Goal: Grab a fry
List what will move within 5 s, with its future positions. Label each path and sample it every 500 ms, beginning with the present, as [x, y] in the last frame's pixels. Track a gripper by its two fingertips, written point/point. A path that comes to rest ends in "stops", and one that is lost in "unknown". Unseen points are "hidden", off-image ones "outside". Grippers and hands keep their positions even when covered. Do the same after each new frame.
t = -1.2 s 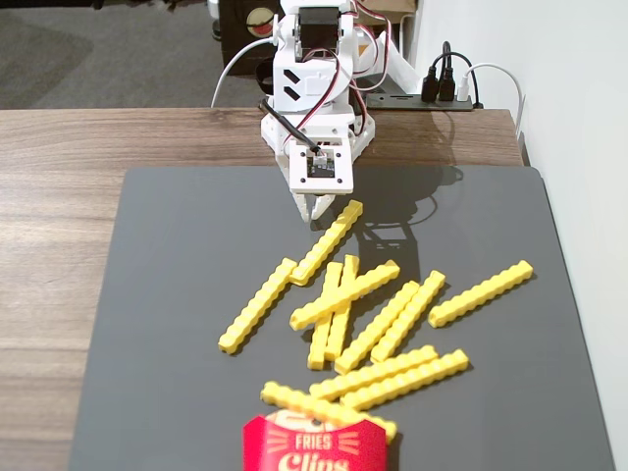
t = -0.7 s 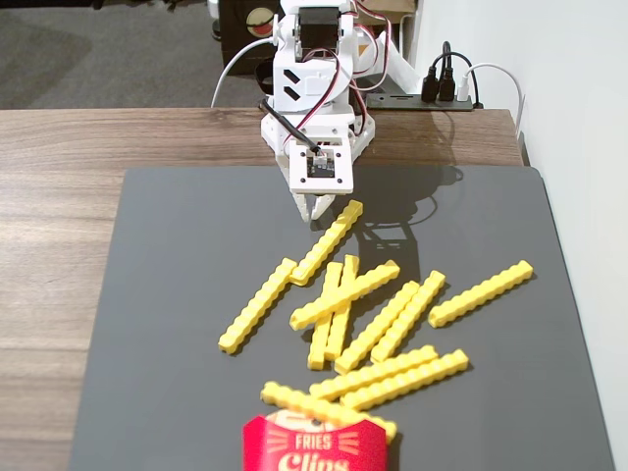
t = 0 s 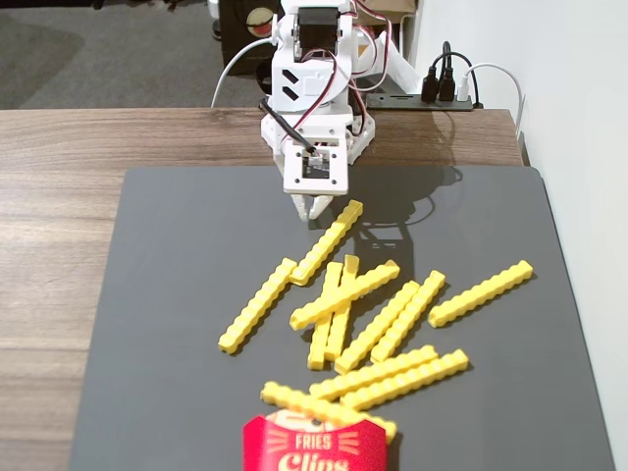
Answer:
yellow crinkle fry: [344, 294] [344, 294] [344, 294] [344, 294] [344, 294] [344, 294] [338, 294] [330, 282] [307, 243] [291, 206] [289, 184]
gripper: [308, 220]/[308, 220] [313, 206]/[313, 206] [333, 192]/[333, 192] [338, 219]/[338, 219] [333, 265]/[360, 273] [333, 291]/[362, 302] [342, 297]/[359, 303] [341, 292]/[349, 295] [303, 243]/[311, 245] [289, 199]/[297, 199] [287, 189]/[296, 190]

